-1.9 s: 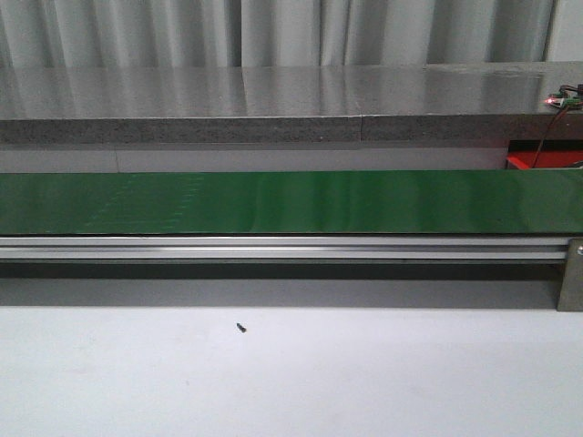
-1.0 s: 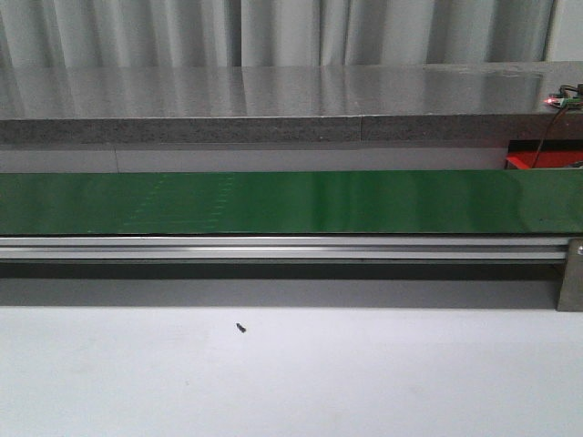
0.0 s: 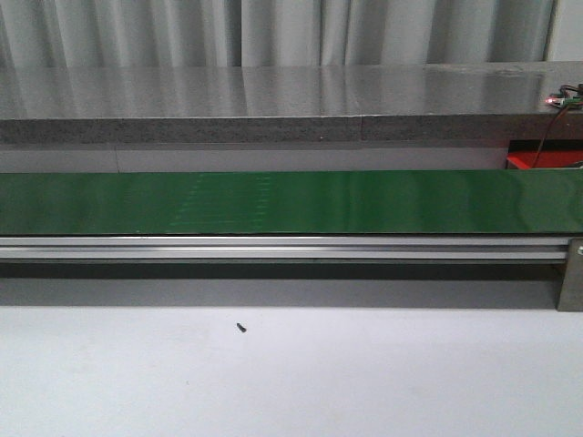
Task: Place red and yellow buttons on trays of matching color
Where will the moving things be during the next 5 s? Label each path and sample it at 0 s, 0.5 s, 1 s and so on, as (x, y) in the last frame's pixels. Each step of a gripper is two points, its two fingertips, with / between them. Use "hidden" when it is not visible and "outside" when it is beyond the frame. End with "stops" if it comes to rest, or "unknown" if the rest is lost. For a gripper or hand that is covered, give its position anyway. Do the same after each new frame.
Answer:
red push button: hidden hidden hidden hidden hidden hidden hidden (8, 178) (26, 178) (47, 178) (68, 178)

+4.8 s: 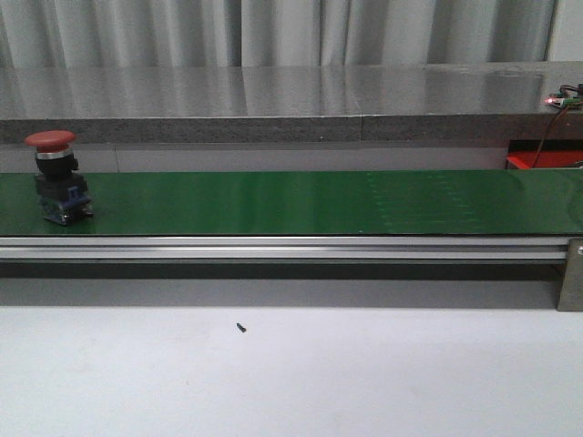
red push button: (59, 178) (81, 178) (105, 178) (130, 178) (155, 178) (179, 178) (206, 177) (233, 177) (254, 177) (271, 177) (286, 177)
yellow push button: hidden hidden hidden hidden hidden hidden (4, 174) (23, 173) (43, 173) (62, 172) (83, 172)
robot's right gripper: outside outside outside outside outside outside outside (455, 2)/outside (320, 74)/(372, 69) (291, 157)/(332, 143) (290, 184)/(313, 174)

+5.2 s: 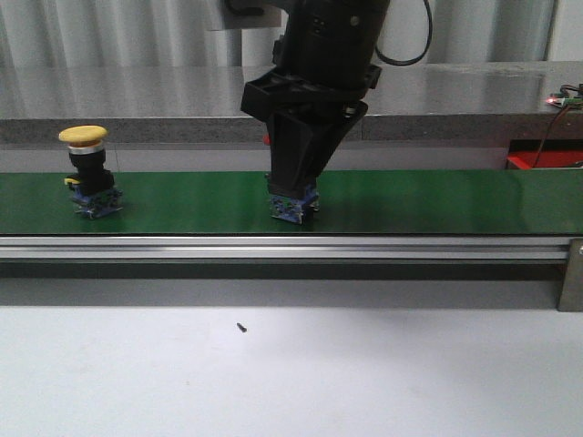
red push button: (292, 177) (345, 130) (490, 90) (580, 86) hidden hidden hidden hidden hidden hidden hidden
yellow push button: (91, 172) (111, 172) (133, 172) (160, 172) (185, 172) (209, 172) (233, 172) (254, 172) (276, 172) (299, 171) (320, 171)
robot's right gripper: (290, 184)/(314, 173) (333, 142)/(360, 137) (475, 98)/(505, 95) outside outside outside outside outside outside (486, 117)/(545, 113) (400, 160)/(438, 147)

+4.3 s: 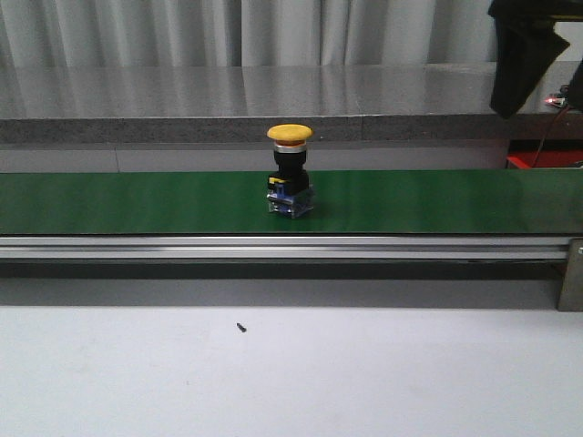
yellow push button: (291, 171) (312, 171) (333, 171) (352, 163) (370, 149) hidden hidden hidden hidden hidden hidden
robot's right gripper: (525, 108)/outside (428, 132)/(476, 123) (377, 177)/(410, 160) (355, 189)/(387, 171) (355, 198)/(377, 187) (476, 123)/(507, 121) outside outside outside outside outside

